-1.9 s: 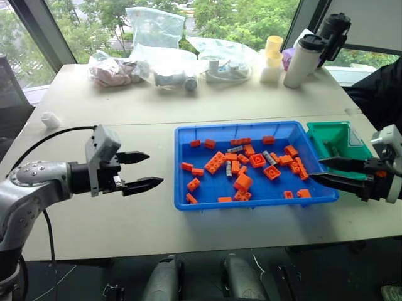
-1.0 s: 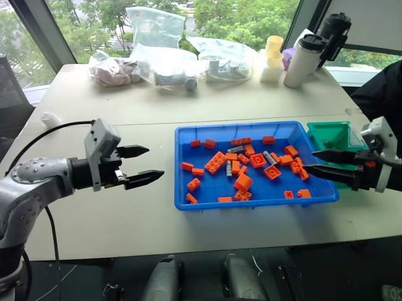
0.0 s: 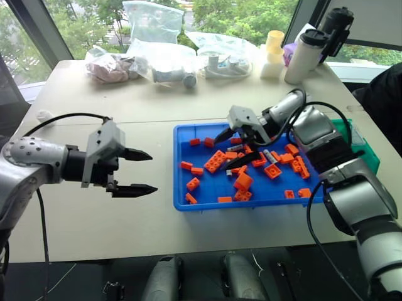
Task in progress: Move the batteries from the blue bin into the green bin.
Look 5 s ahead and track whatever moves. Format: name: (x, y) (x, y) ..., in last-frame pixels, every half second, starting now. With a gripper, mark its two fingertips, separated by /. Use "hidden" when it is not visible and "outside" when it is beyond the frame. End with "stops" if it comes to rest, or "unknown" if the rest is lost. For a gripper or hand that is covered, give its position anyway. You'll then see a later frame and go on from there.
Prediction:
gray battery: (229, 168) (224, 166) (223, 166) (223, 166) (223, 166) (222, 166) (223, 166) (225, 165) (224, 164) (224, 151) (306, 114)
long orange brick: (215, 162) (210, 161) (205, 162) (195, 141) (191, 146) (190, 155) (191, 155) stops
small orange brick: (231, 156) (225, 154) hidden (225, 154) (225, 154) (224, 154) (225, 153) (226, 152) (226, 150) (227, 148) (230, 149)
large orange cube block: (243, 182) (238, 180) (237, 180) (237, 180) (237, 180) (236, 179) (238, 179) (240, 178) (245, 176) (248, 174) (250, 175)
left gripper: (153, 158)/(158, 189) (153, 162)/(161, 193) (159, 159)/(169, 189) (163, 158)/(173, 187) (167, 155)/(176, 185) (170, 154)/(180, 183) (171, 154)/(180, 183) (172, 153)/(181, 182) (174, 152)/(183, 181) (176, 150)/(186, 179) (201, 131)/(210, 161)
right gripper: (213, 142)/(222, 169) (207, 152)/(217, 177) (201, 157)/(207, 167) (191, 133)/(196, 148) (197, 128)/(203, 155) (225, 144)/(230, 169) (222, 153)/(224, 178) (221, 157)/(222, 180) (222, 157)/(222, 175) (223, 144)/(220, 159) (307, 107)/(293, 118)

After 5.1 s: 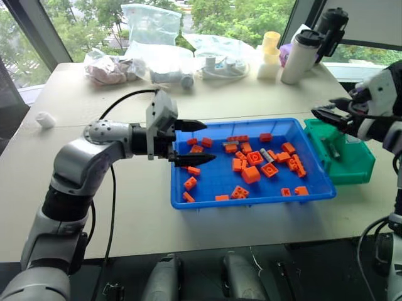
gray battery: (327, 107) (339, 136) (335, 146) hidden hidden hidden hidden hidden hidden hidden hidden
gray battery: (231, 144) (232, 144) (231, 144) (231, 144) (232, 144) (232, 144) (233, 145) (233, 145) (233, 146) (233, 147) (276, 138)
small orange brick: (231, 149) (232, 149) (232, 149) (232, 149) (232, 149) (232, 149) (230, 150) (218, 157) (209, 173) (200, 186) (199, 186)
left gripper: (207, 127)/(216, 157) (213, 129)/(219, 160) (194, 128)/(200, 158) (179, 132)/(185, 162) (175, 137)/(183, 167) (176, 137)/(184, 166) (177, 136)/(185, 165) (177, 138)/(185, 167) (178, 141)/(186, 171) (178, 145)/(187, 174) (193, 140)/(200, 171)
right gripper: (329, 101)/(312, 111) (337, 134)/(327, 139) (309, 119)/(292, 133) (255, 123)/(238, 141) (237, 133)/(223, 151) (235, 140)/(223, 158) (234, 143)/(225, 155) (229, 141)/(222, 153) (231, 138)/(222, 154) (234, 140)/(224, 161) (277, 132)/(266, 145)

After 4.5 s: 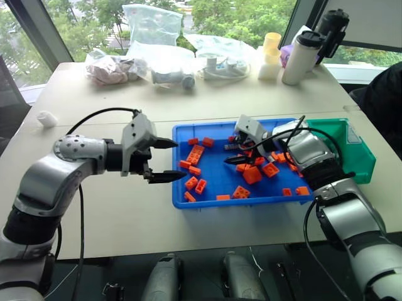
gray battery: (233, 147) (276, 138) (319, 130) (342, 130) (340, 163) hidden hidden hidden hidden (343, 165) (340, 163)
gray battery: (268, 156) (266, 155) (265, 155) (266, 155) (266, 156) (268, 156) (269, 156) (267, 157) (266, 157) (285, 132) (339, 132)
square orange brick: (270, 170) (269, 169) (268, 169) (268, 169) (269, 170) (270, 171) (271, 171) (272, 171) (277, 170) stops
left gripper: (178, 145)/(187, 174) (193, 140)/(200, 171) (208, 135)/(214, 168) (213, 136)/(217, 167) (209, 132)/(214, 163) (211, 132)/(217, 164) (208, 135)/(214, 167) (207, 136)/(214, 167) (207, 137)/(214, 168) (207, 134)/(215, 166) (226, 127)/(234, 157)
right gripper: (234, 140)/(224, 161) (277, 132)/(266, 145) (320, 123)/(308, 130) (345, 117)/(333, 127) (327, 100)/(300, 115) (279, 147)/(263, 164) (276, 151)/(260, 168) (271, 151)/(257, 168) (268, 153)/(259, 159) (290, 130)/(279, 134) (345, 129)/(333, 137)

